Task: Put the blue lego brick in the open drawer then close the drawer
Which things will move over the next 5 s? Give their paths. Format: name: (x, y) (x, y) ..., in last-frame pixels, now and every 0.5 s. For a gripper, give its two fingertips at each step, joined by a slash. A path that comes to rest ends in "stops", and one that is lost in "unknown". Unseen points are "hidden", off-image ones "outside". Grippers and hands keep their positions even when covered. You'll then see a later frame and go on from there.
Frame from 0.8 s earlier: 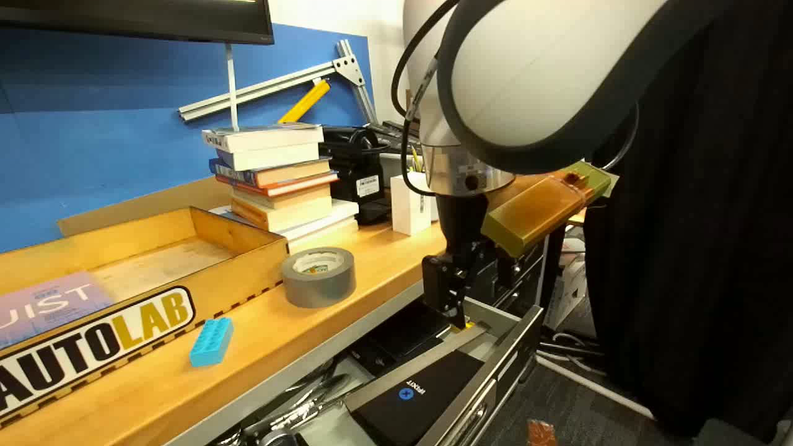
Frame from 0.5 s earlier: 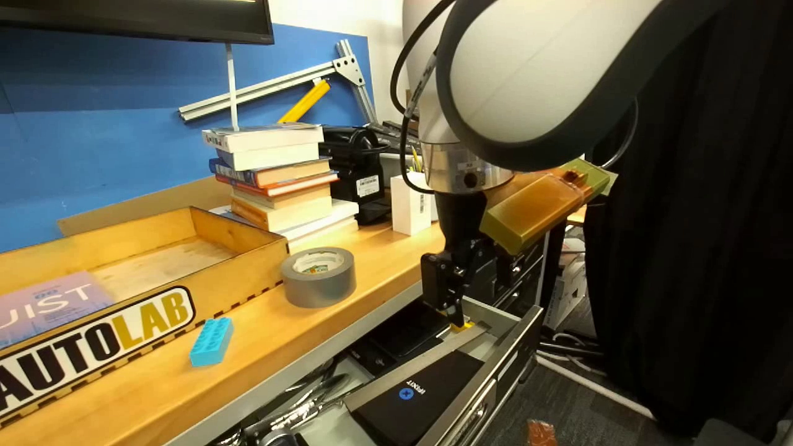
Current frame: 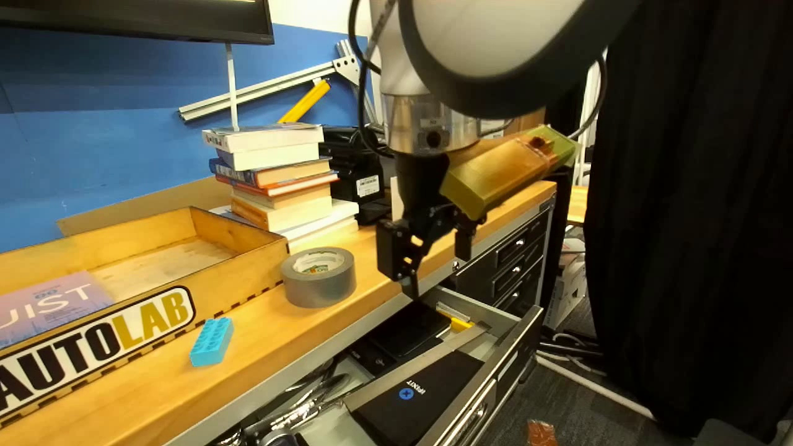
blue lego brick: (212, 342) (212, 342) (212, 342) (212, 342) (220, 340) (240, 342) (358, 352) (419, 388) stops
gripper: (461, 258)/(414, 293) (345, 281)/(284, 326) (278, 321)/(205, 372) (253, 317)/(181, 361) (244, 317)/(198, 344) (253, 335)/(228, 352) (361, 344)/(345, 363) (430, 364)/(409, 394) (489, 354)/(459, 402) (544, 387)/(523, 442) (518, 404)/outside

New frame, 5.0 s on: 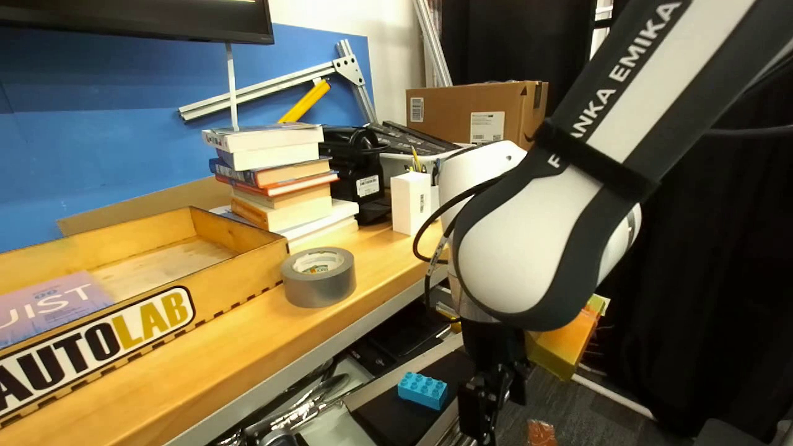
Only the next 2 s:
blue lego brick: (423, 390) (404, 377) (378, 360) (356, 344) hidden
black metal tool drawer: (403, 382) (387, 379) (367, 376) (353, 372) (348, 370)
gripper: (518, 404)/outside (494, 391)/(454, 425) (464, 347)/(423, 375) (428, 329)/(396, 354) (419, 318)/(397, 340)

